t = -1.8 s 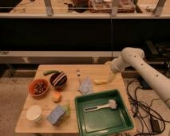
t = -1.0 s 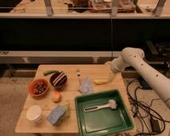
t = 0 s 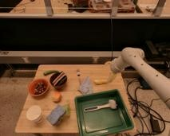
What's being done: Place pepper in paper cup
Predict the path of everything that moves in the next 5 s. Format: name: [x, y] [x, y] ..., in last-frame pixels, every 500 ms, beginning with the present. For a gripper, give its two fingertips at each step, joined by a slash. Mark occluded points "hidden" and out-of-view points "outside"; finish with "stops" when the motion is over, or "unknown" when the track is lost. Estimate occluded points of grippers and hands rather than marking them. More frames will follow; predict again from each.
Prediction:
robot's right gripper: [107, 80]/[105, 65] [107, 80]/[105, 65] [105, 77]/[103, 62] [90, 69]/[86, 54] [75, 64]/[69, 49] [59, 59]/[52, 45] [57, 58]/[51, 44] [57, 62]/[51, 48] [56, 67]/[52, 53] [53, 66]/[49, 52] [53, 67]/[51, 53]

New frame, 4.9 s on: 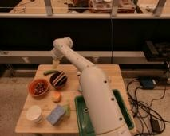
green pepper: [51, 72] [51, 72] [51, 72] [51, 72] [51, 72] [51, 72] [51, 72] [50, 74] [48, 73] [43, 68] [38, 68]
robot's right gripper: [53, 67]/[50, 53] [54, 69]/[53, 56] [55, 72]/[53, 59] [54, 73]/[52, 61] [54, 75]/[51, 62] [55, 76]/[53, 64] [56, 75]/[54, 68] [55, 72]/[55, 71] [55, 71]/[54, 69] [49, 63]/[48, 62] [44, 60]/[43, 58]

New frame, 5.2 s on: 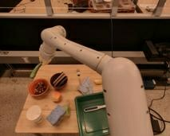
green pepper: [36, 70] [34, 76] [30, 88] [29, 97] [30, 101] [30, 103] [29, 104] stops
robot's right gripper: [42, 63]/[40, 61] [39, 67]/[38, 66] [34, 79]/[32, 78] [31, 87]/[29, 86] [32, 90]/[30, 89] [32, 94]/[29, 92] [30, 95]/[28, 94] [29, 94]/[27, 94] [30, 94]/[28, 93] [29, 94]/[26, 93] [27, 95]/[23, 94]

